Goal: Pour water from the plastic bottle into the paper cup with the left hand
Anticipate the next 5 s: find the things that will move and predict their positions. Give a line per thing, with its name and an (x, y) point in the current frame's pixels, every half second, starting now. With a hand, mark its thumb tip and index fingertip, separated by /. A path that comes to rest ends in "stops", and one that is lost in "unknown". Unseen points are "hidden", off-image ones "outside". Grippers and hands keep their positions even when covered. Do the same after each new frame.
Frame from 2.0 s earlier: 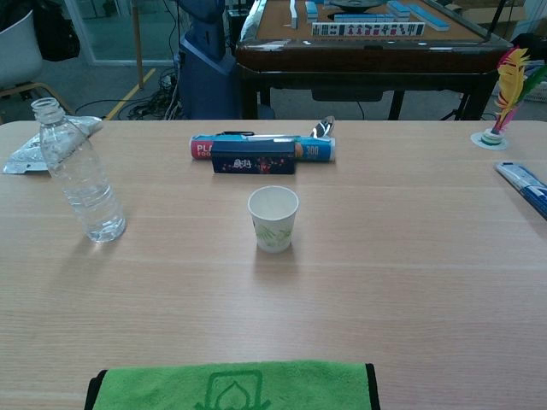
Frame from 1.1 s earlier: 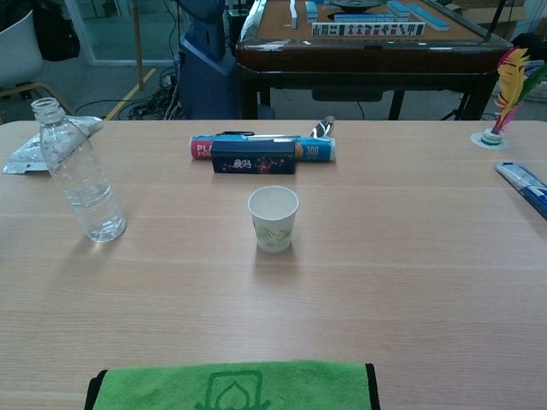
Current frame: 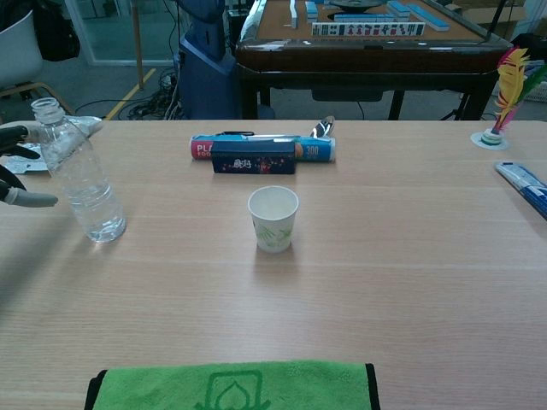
clear plastic water bottle: (81, 174) (85, 173) (87, 173) (89, 173) (91, 170) (87, 161) (92, 151) (110, 154) (120, 174) (129, 185) (137, 195)
left robot hand: (56, 201)/(62, 131) (88, 198)/(84, 131) (102, 202)/(94, 140) (111, 204)/(102, 155) (118, 201)/(105, 161) (120, 190)/(98, 148) (124, 186)/(103, 136) (129, 196)/(122, 144) (128, 210)/(134, 153) (128, 219)/(138, 164) (132, 228)/(145, 174)

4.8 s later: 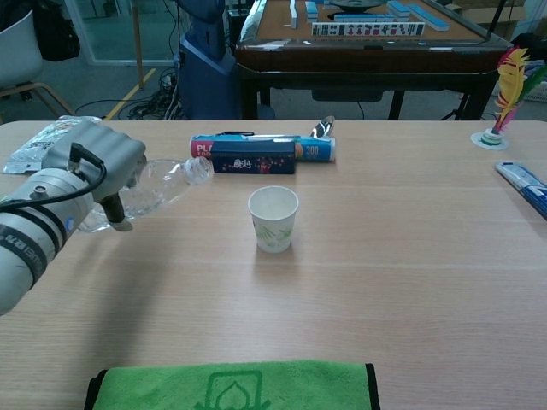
clear plastic water bottle: (137, 195) (139, 195) (142, 190) (145, 185) (150, 181) (153, 180) (152, 179) (154, 180) (158, 182) (170, 185) (186, 183)
left robot hand: (131, 228)/(144, 173) (133, 229)/(147, 174) (135, 223)/(154, 170) (136, 216)/(159, 166) (138, 212)/(166, 164) (141, 213)/(170, 165) (140, 211)/(170, 164) (141, 212)/(172, 165) (148, 215)/(175, 166) (165, 221)/(182, 168) (185, 223)/(190, 166)

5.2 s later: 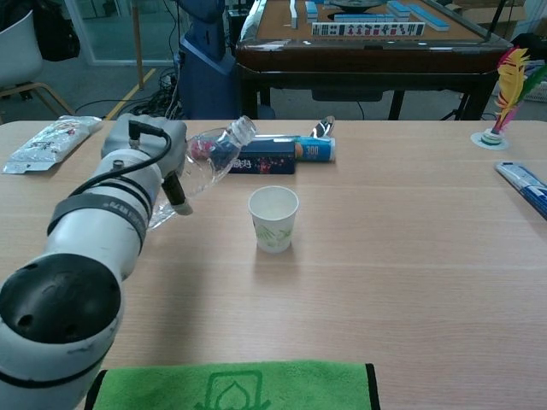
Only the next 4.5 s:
clear plastic water bottle: (190, 173) (150, 150) (121, 149) (115, 155) (114, 163) (114, 177) (108, 182) (106, 188) stops
left robot hand: (190, 213)/(190, 157) (170, 186)/(149, 141) (153, 181)/(121, 140) (151, 182)/(116, 146) (148, 188)/(116, 153) (143, 202)/(119, 156) (136, 211)/(112, 160) (126, 223)/(109, 165) (95, 234)/(89, 159) outside

